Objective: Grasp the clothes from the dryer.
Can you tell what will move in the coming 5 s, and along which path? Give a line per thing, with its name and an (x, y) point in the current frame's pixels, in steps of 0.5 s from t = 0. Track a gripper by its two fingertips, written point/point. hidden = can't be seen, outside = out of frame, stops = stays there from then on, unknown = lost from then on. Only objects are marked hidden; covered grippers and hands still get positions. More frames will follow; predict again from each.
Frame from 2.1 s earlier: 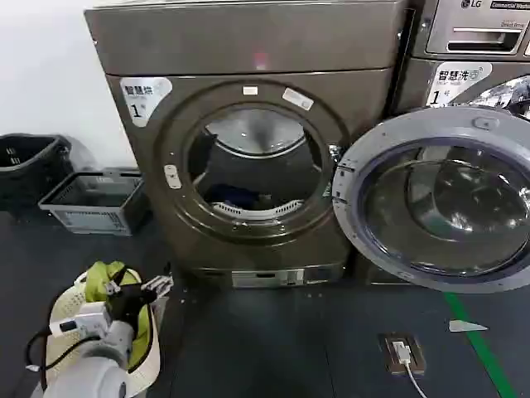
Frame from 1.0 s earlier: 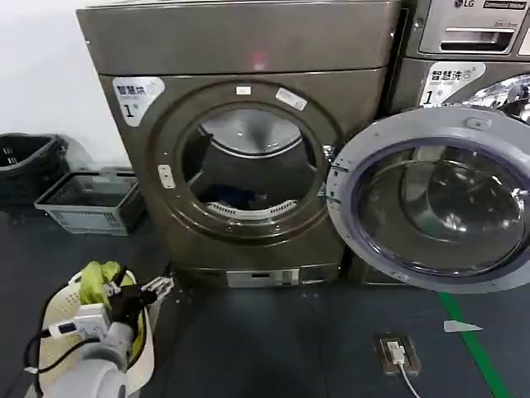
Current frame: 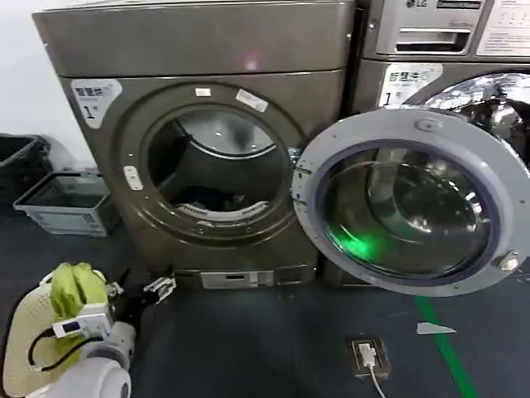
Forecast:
grey garment: (234, 202) (227, 203) (223, 206) (223, 215) (222, 225) (222, 236) (222, 248) (220, 260) (220, 273) (218, 288) (218, 297)

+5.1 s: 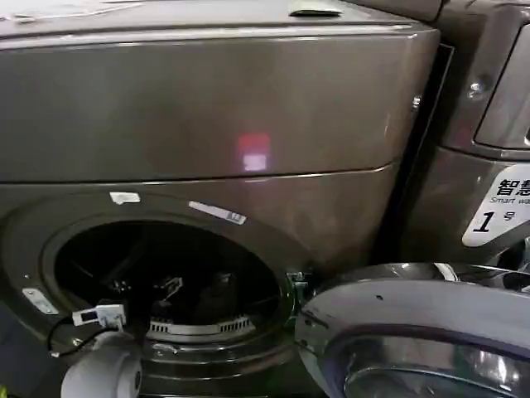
grey garment: (218, 298) (217, 296) (217, 296) (217, 296) (217, 296) (218, 296) (221, 297) (225, 298) (228, 296) (236, 290) (240, 277)
robot's left gripper: (144, 265)/(177, 263) (147, 248)/(179, 251) (151, 245)/(178, 259) (180, 237)/(186, 265) (191, 251)/(181, 277) (195, 260)/(182, 286) (200, 269)/(187, 295) (206, 281)/(195, 307) (202, 300)/(202, 300) (202, 301)/(202, 301) (229, 252)/(229, 252)

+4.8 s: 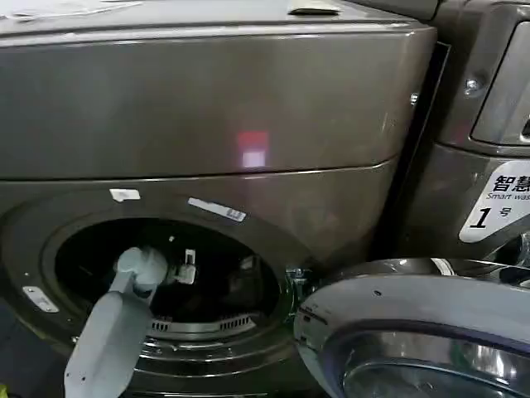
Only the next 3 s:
grey garment: (243, 284) (236, 267) (220, 252) (217, 250) stops
robot's left gripper: (217, 277)/(217, 277) (228, 214)/(228, 214) (200, 181)/(200, 181) (188, 182)/(188, 182) (182, 182)/(182, 182) stops

